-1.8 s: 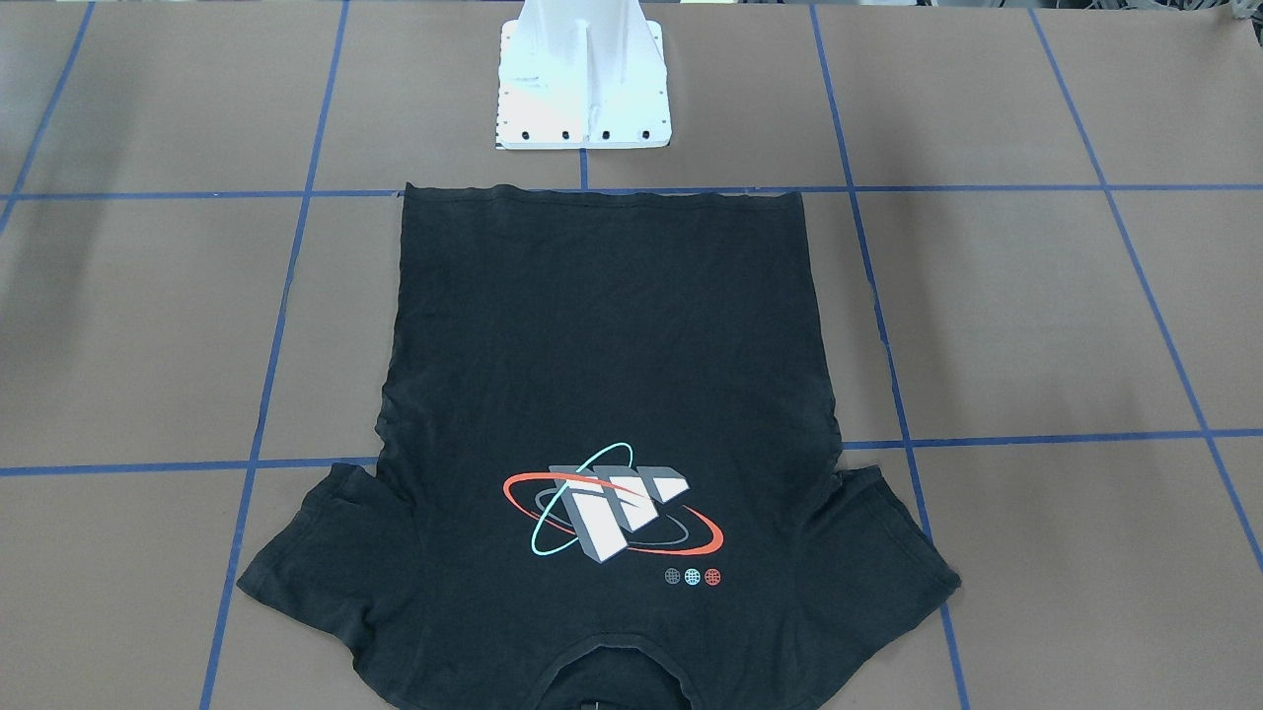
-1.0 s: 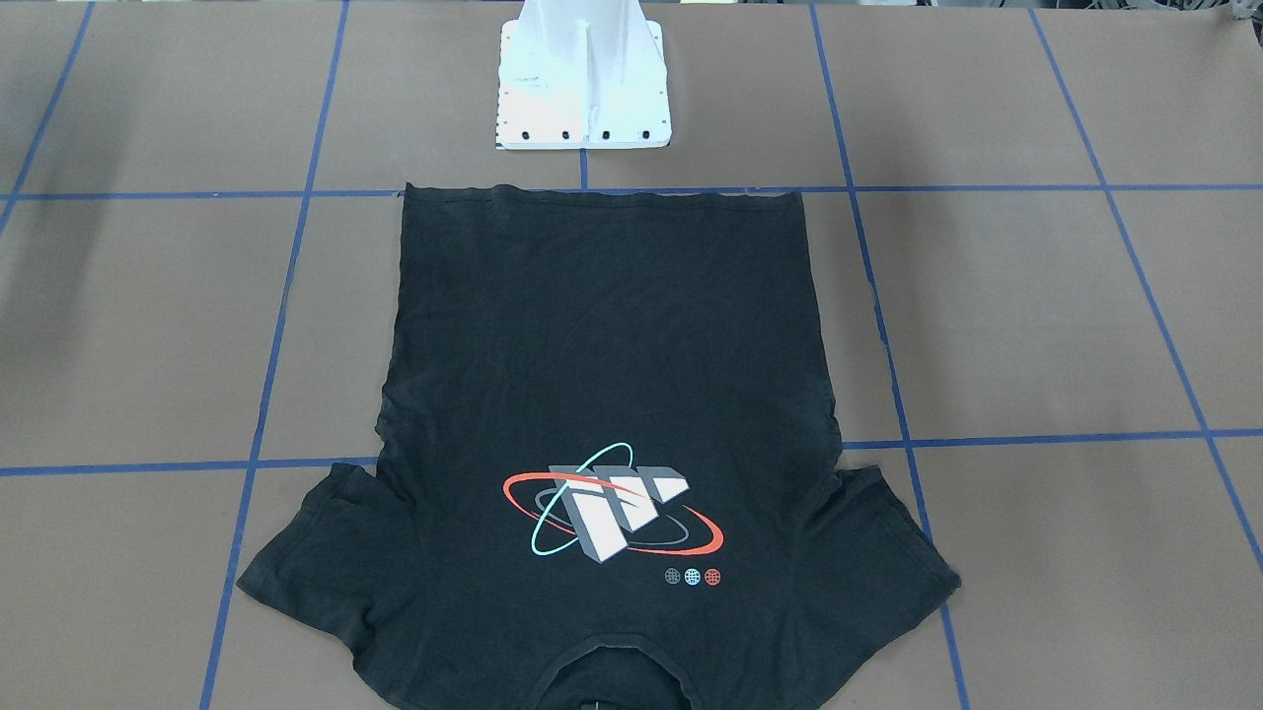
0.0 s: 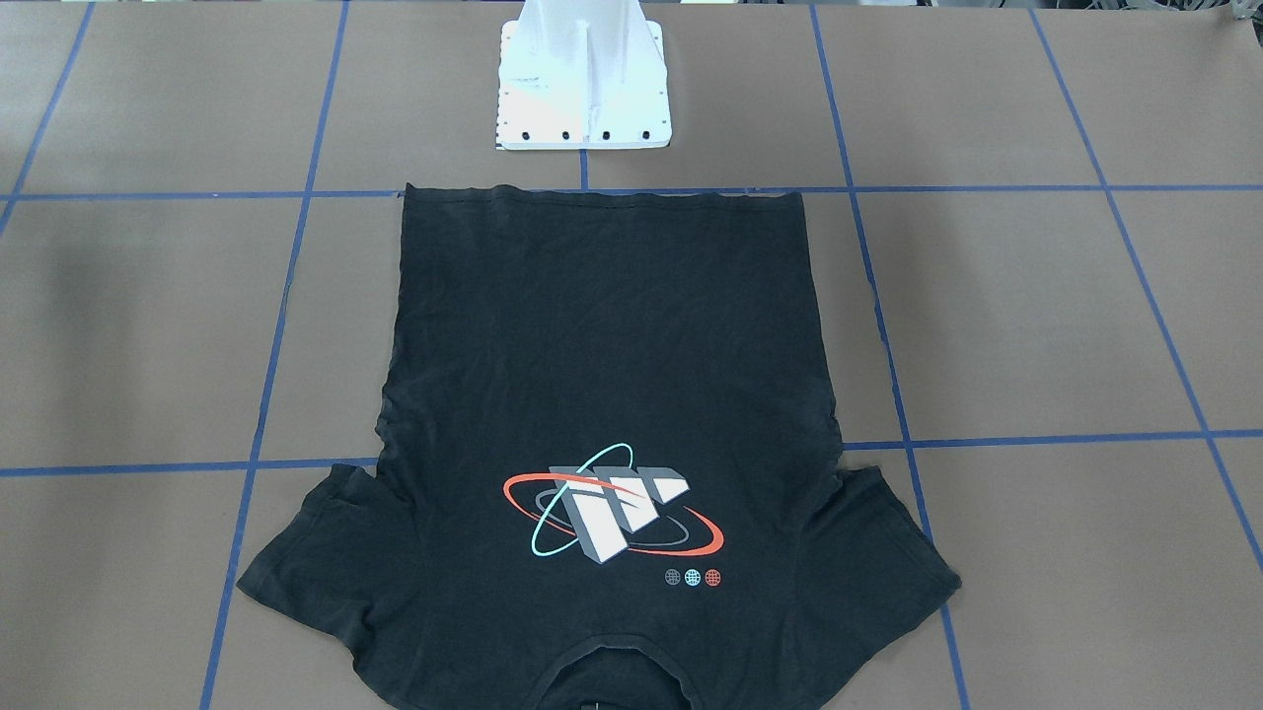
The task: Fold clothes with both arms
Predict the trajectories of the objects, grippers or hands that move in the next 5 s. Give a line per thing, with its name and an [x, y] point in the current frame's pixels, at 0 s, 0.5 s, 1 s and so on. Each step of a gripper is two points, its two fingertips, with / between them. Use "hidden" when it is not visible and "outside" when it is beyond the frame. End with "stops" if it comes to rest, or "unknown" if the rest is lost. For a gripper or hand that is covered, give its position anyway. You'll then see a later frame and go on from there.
robot's left gripper: outside outside outside/[1226, 378] outside/[1221, 379] outside/[1215, 383] stops
robot's right gripper: outside [109, 444]/[5, 471] [246, 528]/[158, 547] [286, 560]/[211, 577] [288, 573]/[226, 587] [281, 583]/[227, 594] [264, 588]/[263, 589] [283, 568]/[282, 569] [407, 560]/[406, 560] [479, 565]/[478, 565] [509, 558]/[506, 558]

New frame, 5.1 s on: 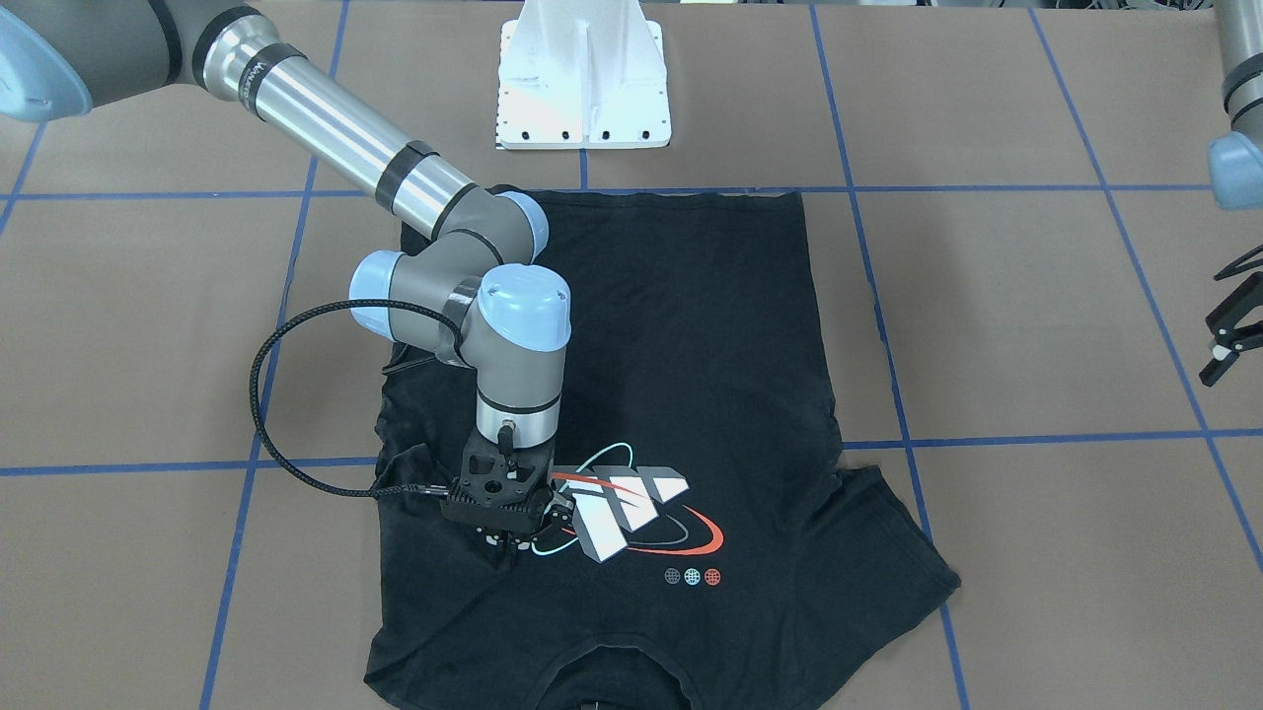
robot's left gripper: outside/[1207, 385] outside/[1174, 434] [1122, 566]/[1031, 541] [1033, 589]/[953, 576] [1000, 597]/[936, 592] [972, 594]/[926, 590] [960, 590]/[931, 588] [943, 587]/[942, 587] [915, 577]/[914, 577] [820, 561]/[820, 561] [752, 576]/[751, 576]
robot's right gripper: [509, 558]/[507, 558] [533, 560]/[478, 552] [444, 514]/[352, 512] [294, 468]/[196, 479] [259, 450]/[160, 465] [258, 452]/[159, 466] [260, 453]/[162, 467] stops

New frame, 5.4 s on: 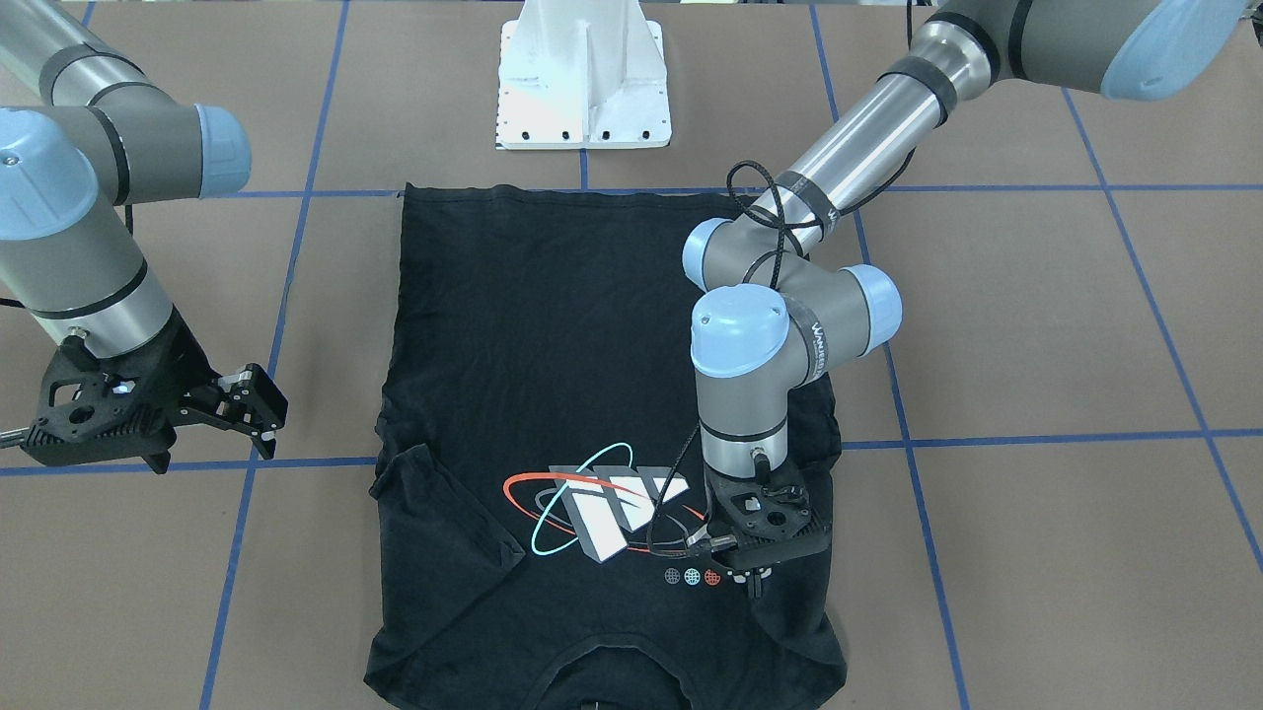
robot's left gripper: [751, 592]/[750, 592] [769, 593]/[747, 595] [819, 507]/[742, 497] [852, 377]/[774, 353] [865, 265]/[798, 241] [834, 216]/[775, 204] [825, 208]/[773, 203] [808, 208]/[778, 206] [799, 203]/[775, 201] [799, 204]/[781, 202] [796, 204]/[790, 204]
robot's right gripper: [270, 452]/[172, 466] [273, 452]/[176, 465] [300, 427]/[205, 440] [353, 312]/[270, 321] [382, 200]/[309, 205] [392, 157]/[323, 161] stops

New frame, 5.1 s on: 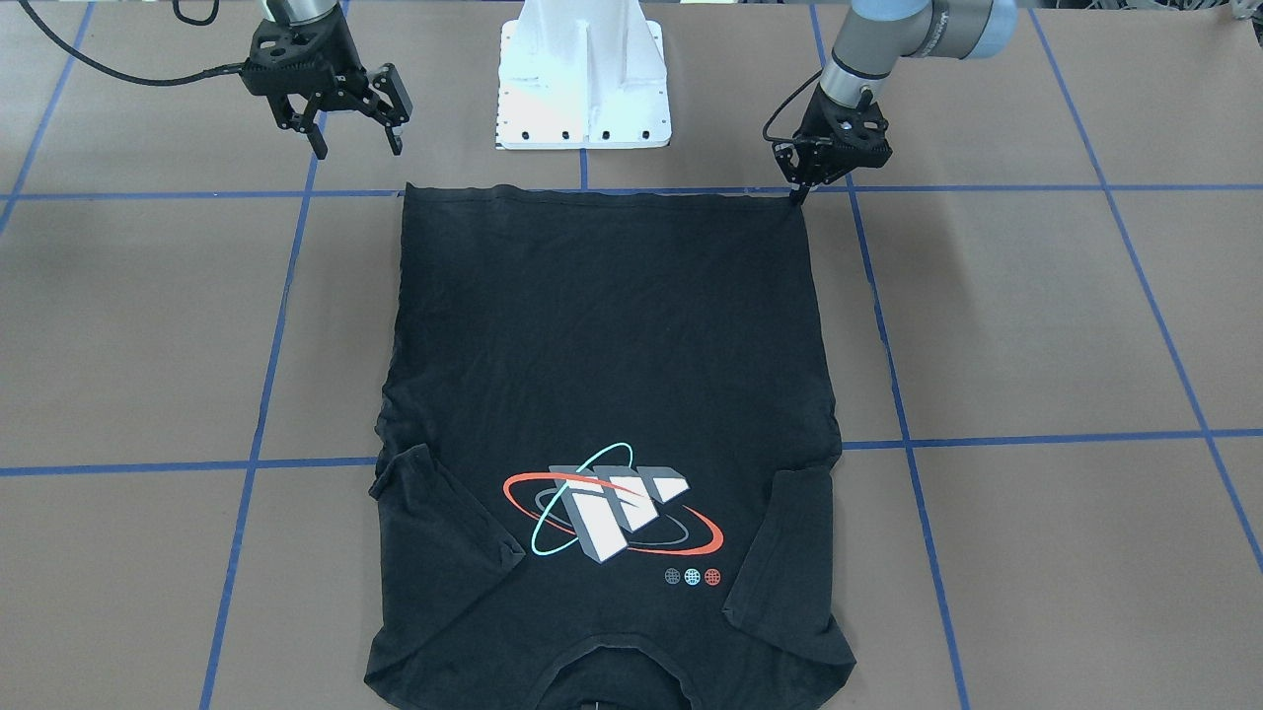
black printed T-shirt: [608, 463] [608, 463] [608, 463] [608, 463] [608, 463] [608, 463] [608, 463] [608, 463] [608, 463] [608, 462] [598, 401]
robot's left gripper: [794, 204]/[794, 204] [791, 202]/[791, 202] [788, 201]/[788, 201] [789, 204]/[788, 204] [791, 207]/[791, 207] [791, 207]/[791, 207] [791, 207]/[791, 207] [790, 206]/[790, 206] [790, 206]/[790, 206] [786, 197]/[786, 197] [776, 84]/[775, 84]
robot's right gripper: [396, 154]/[327, 159] [391, 157]/[322, 160] [409, 157]/[345, 157] [435, 169]/[377, 168] [430, 178]/[394, 177] [423, 185]/[393, 184] [423, 189]/[396, 188] [420, 193]/[396, 192] [416, 194]/[400, 193] [405, 190]/[404, 189] [392, 88]/[391, 88]

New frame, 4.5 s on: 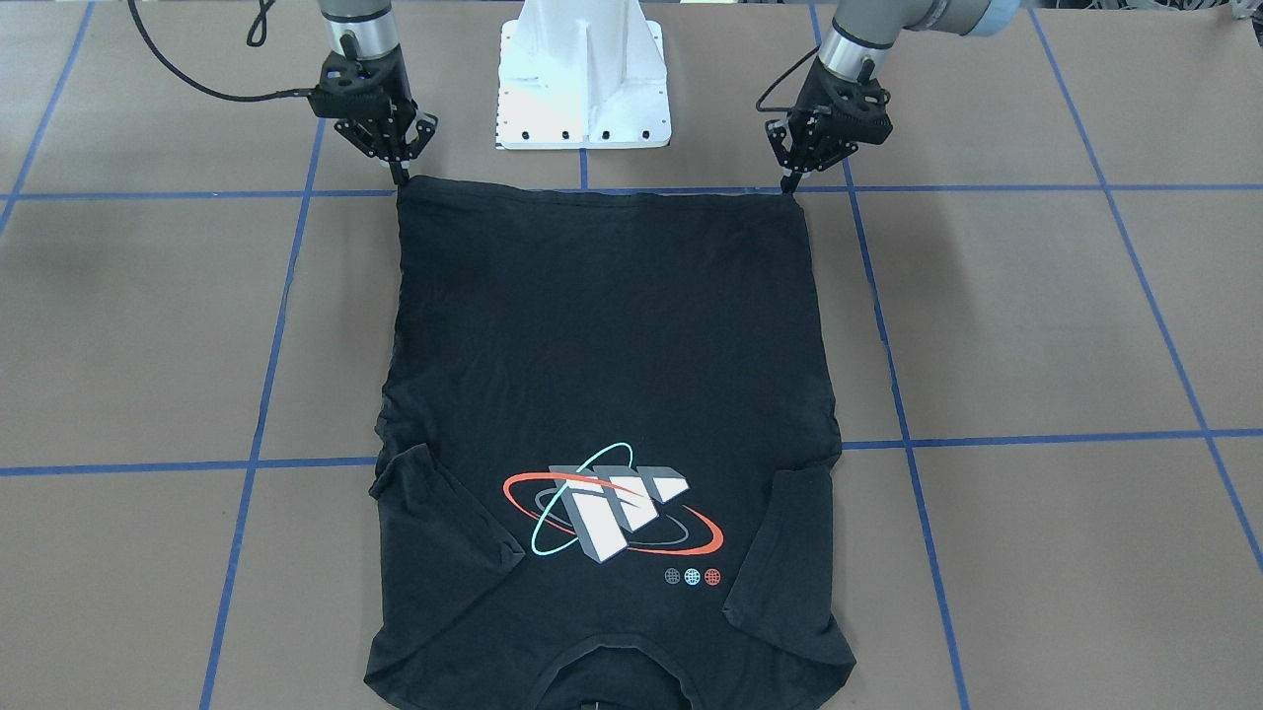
black printed T-shirt: [608, 461] [597, 397] [590, 378] [584, 363] [581, 363] [582, 381] [584, 400] stops
robot's left gripper: [785, 194]/[785, 194] [776, 76]/[776, 76] [774, 22]/[773, 22] [772, 125]/[772, 125] [797, 226]/[796, 226] [819, 307]/[819, 307] [829, 404]/[829, 404] [829, 476]/[829, 476] [836, 487]/[836, 487] [839, 486]/[809, 486] [859, 421]/[784, 407]
robot's right gripper: [404, 188]/[403, 188] [391, 76]/[390, 76] outside [367, 85]/[366, 85] [354, 163]/[353, 163] [334, 246]/[334, 246] [337, 339]/[336, 338] [332, 406]/[331, 406] [332, 437]/[331, 437] [342, 441]/[330, 438] [370, 423]/[294, 410]

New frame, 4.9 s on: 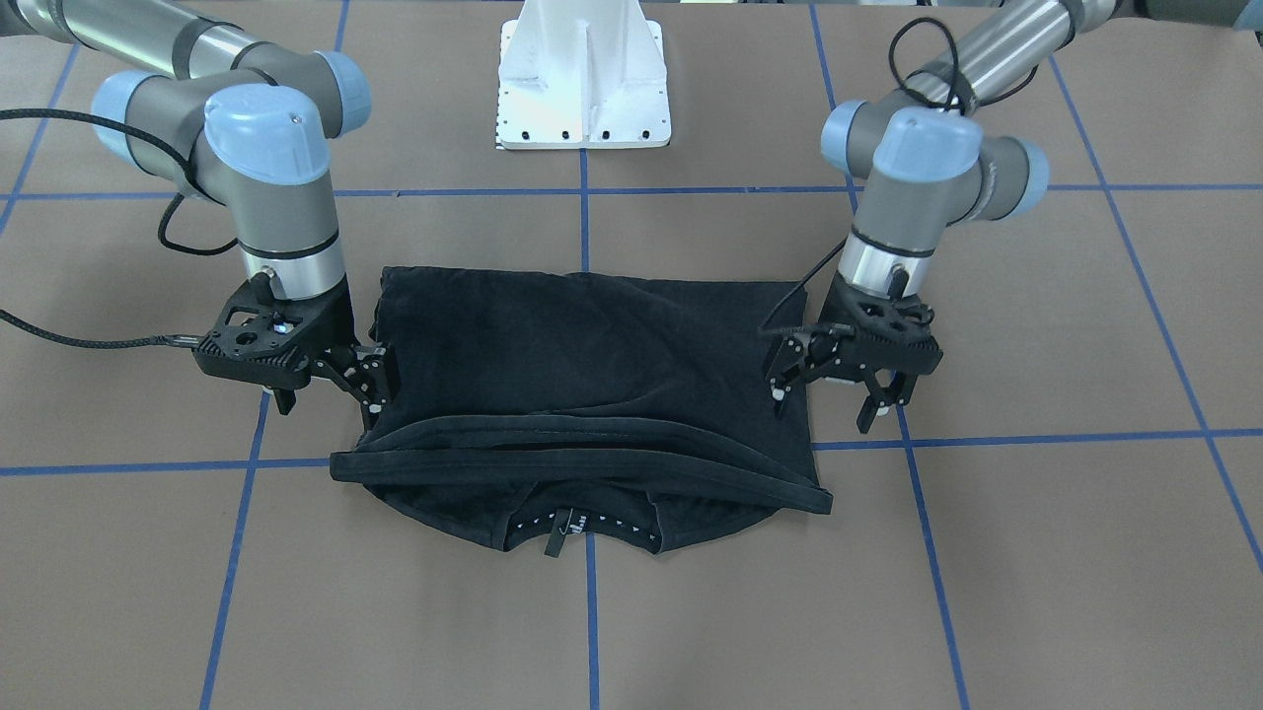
black printed T-shirt: [588, 404] [588, 404] [588, 404] [588, 404] [588, 404] [610, 410] [674, 429] [707, 459] [738, 490] [746, 497] [746, 497]
robot's left gripper: [857, 433]/[782, 420] [862, 351]/[794, 331] [827, 306]/[769, 286] [799, 295]/[760, 280] [786, 292]/[773, 287] [808, 298]/[808, 298] [913, 385]/[912, 385] [985, 556]/[985, 556] [997, 626]/[996, 626] [1052, 597]/[988, 577] [1073, 570]/[984, 541]
robot's right gripper: [367, 427]/[297, 415] [378, 406]/[295, 395] [382, 403]/[300, 393] [384, 402]/[302, 392] [386, 401]/[304, 391] [394, 397]/[312, 388] [413, 388]/[332, 380] [427, 379]/[348, 372] [435, 375]/[356, 369] [501, 387]/[426, 379] [576, 401]/[516, 389]

